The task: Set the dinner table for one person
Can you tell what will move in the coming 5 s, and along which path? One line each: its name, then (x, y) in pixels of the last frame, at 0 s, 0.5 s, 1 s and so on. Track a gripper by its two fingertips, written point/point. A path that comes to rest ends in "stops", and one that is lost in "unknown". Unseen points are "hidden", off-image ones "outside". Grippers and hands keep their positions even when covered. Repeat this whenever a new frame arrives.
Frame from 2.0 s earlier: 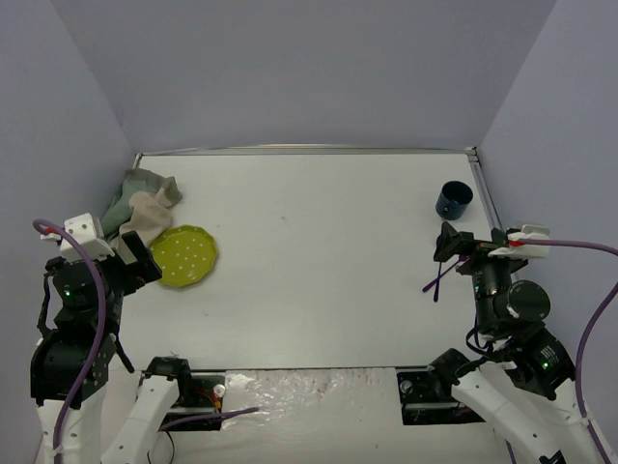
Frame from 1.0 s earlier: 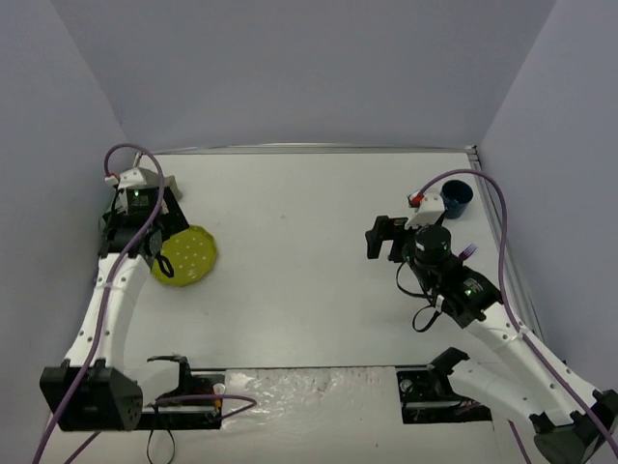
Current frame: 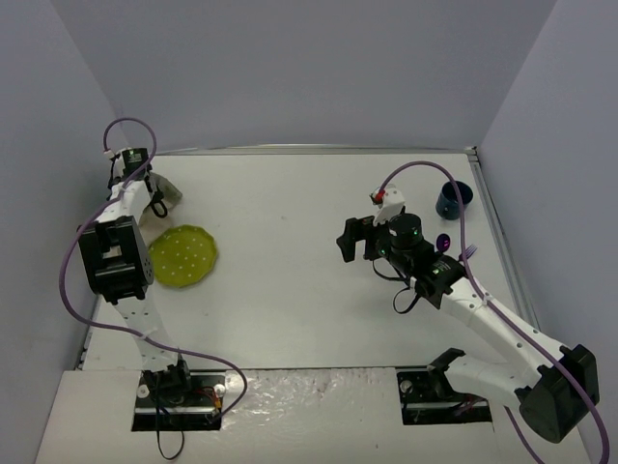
green and beige cloth placemat: (141, 206) (142, 189) (253, 232) (296, 273) (298, 285) (298, 285) (298, 285) (301, 283) (309, 278) (317, 235) (305, 215)
left gripper: (137, 188)/(126, 190) (138, 161)/(133, 164) (241, 200)/(238, 204) (279, 218)/(262, 221) (313, 187)/(289, 185) (336, 189)/(312, 187) (351, 193)/(326, 195) (330, 197)/(313, 201) (289, 198)/(282, 199) (237, 178)/(232, 180) (186, 170)/(182, 175)
right gripper: (348, 261)/(371, 258) (347, 261)/(371, 258) (354, 259)/(376, 258) (358, 259)/(380, 260) (360, 269)/(382, 271) (363, 282)/(385, 284) (355, 290)/(377, 289) (363, 281)/(378, 280) (381, 256)/(386, 258) (409, 213)/(413, 217) (442, 195)/(446, 200)

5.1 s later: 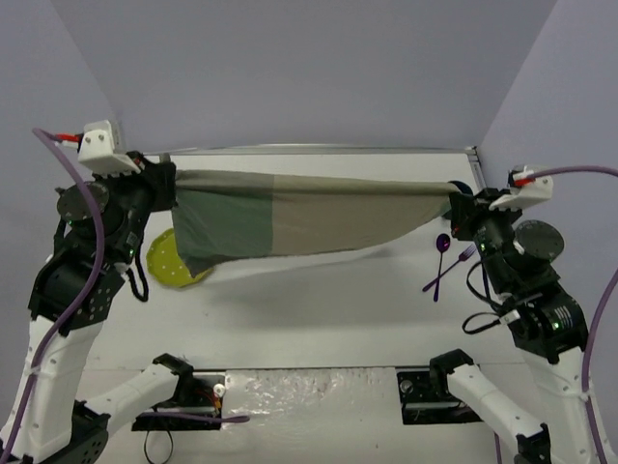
green and beige cloth placemat: (298, 216) (312, 259) (314, 260) (315, 254) (308, 183) (322, 217) (319, 249) (321, 258) (319, 251) (318, 251) (319, 246)
left gripper: (173, 171)/(170, 177) (211, 197)/(207, 200) (227, 197)/(224, 199) (241, 192)/(238, 194) (196, 157)/(193, 162) (201, 178)/(198, 182) (233, 189)/(229, 191) (248, 201)/(229, 200) (250, 176)/(210, 175) (247, 165)/(218, 171) (253, 178)/(228, 185)
right gripper: (451, 195)/(455, 200) (417, 198)/(421, 201) (402, 196)/(405, 199) (388, 194)/(392, 196) (432, 153)/(435, 157) (440, 166)/(444, 170) (408, 190)/(412, 192) (389, 198)/(402, 200) (385, 188)/(413, 192) (381, 194)/(405, 201) (381, 205)/(404, 211)

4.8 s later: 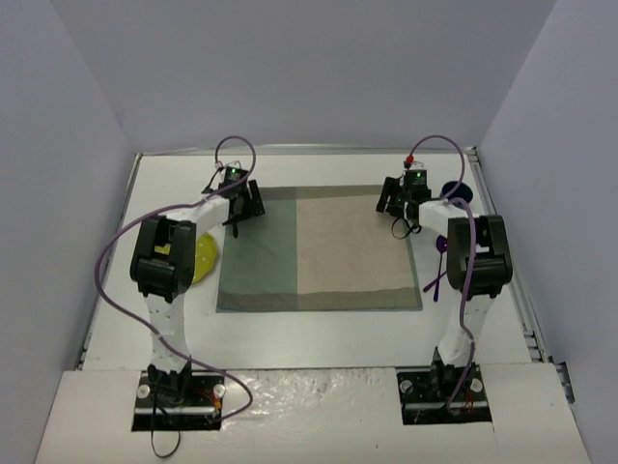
left gripper: (253, 182)/(227, 188) (254, 172)/(229, 179) (251, 166)/(226, 174) (250, 163)/(223, 170) (212, 127)/(188, 138) (178, 213)/(156, 234) (165, 258)/(141, 290) (168, 260)/(146, 289) (165, 259)/(148, 285) (163, 258)/(150, 280) (158, 258)/(155, 269)
right gripper: (380, 210)/(403, 216) (383, 195)/(407, 204) (383, 196)/(407, 205) (385, 198)/(409, 207) (382, 174)/(405, 182) (374, 204)/(397, 210) (363, 225)/(385, 230) (357, 234)/(380, 236) stops

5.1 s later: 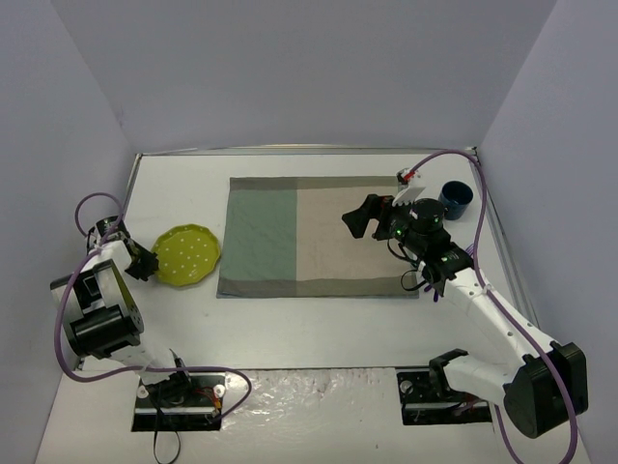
green polka-dot plate: (185, 255) (186, 253) (197, 238) (212, 221) (275, 217) (311, 217) (318, 215) (321, 222) (320, 228) stops
left gripper: (157, 258)/(156, 266) (156, 258)/(156, 265) (168, 245)/(166, 251) (183, 231)/(181, 235) (243, 218)/(241, 222) (281, 214)/(279, 218) (289, 213)/(287, 217) (292, 221)/(290, 225) (292, 226)/(288, 232) (264, 202)/(247, 213) (217, 166)/(193, 173)
right gripper: (357, 237)/(380, 239) (336, 244)/(360, 244) (311, 240)/(335, 239) (285, 232)/(310, 233) (334, 213)/(358, 216) (359, 225)/(382, 228) (363, 225)/(385, 229) (363, 225)/(385, 229) (364, 226)/(386, 230) (379, 224)/(400, 229) (401, 219)/(423, 225)

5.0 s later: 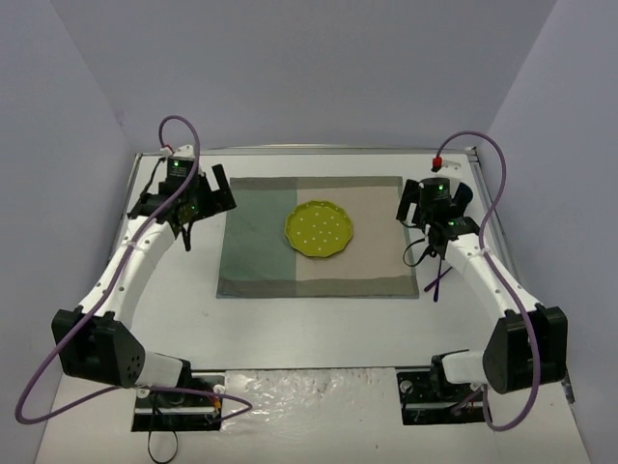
dark blue mug: (454, 200) hidden hidden hidden hidden (402, 161) (387, 173) (385, 178) stops
left gripper: (217, 165)/(193, 172) (209, 180)/(185, 184) (206, 186)/(182, 189) (206, 186)/(182, 190) (207, 187)/(182, 191) (207, 188)/(182, 191) (209, 189)/(184, 192) (209, 190)/(185, 193) (210, 191)/(185, 194) (208, 190)/(184, 194) (205, 186)/(181, 190)
right gripper: (400, 219)/(422, 226) (417, 211)/(443, 214) (431, 208)/(448, 212) (437, 208)/(447, 212) (428, 198)/(434, 201) (407, 178)/(411, 181) (392, 186)/(397, 188) (390, 190)/(395, 192) (394, 198)/(409, 196) (407, 214)/(429, 214) (425, 246)/(453, 252)

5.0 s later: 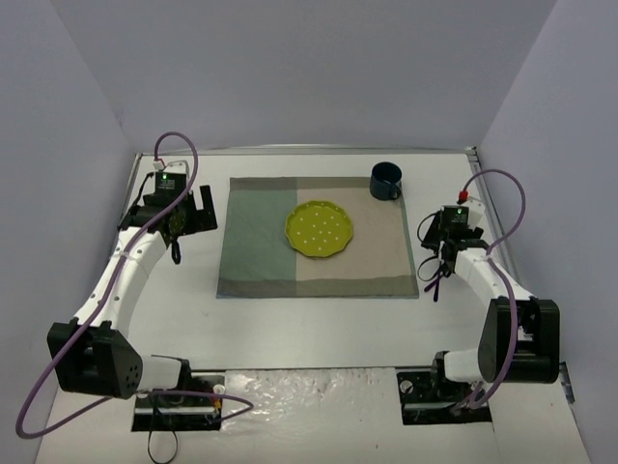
purple spoon: (440, 265) (440, 265) (437, 262) (437, 248) (415, 230) (384, 241) (380, 241) (387, 239) stops
right gripper: (425, 246)/(453, 251) (427, 254)/(449, 262) (433, 254)/(441, 257) (435, 241)/(441, 243) (412, 224)/(418, 225) (381, 234)/(386, 234) (376, 235)/(382, 235) (383, 233)/(389, 233) (383, 234)/(390, 234) (378, 234)/(403, 235) (419, 233)/(447, 240)

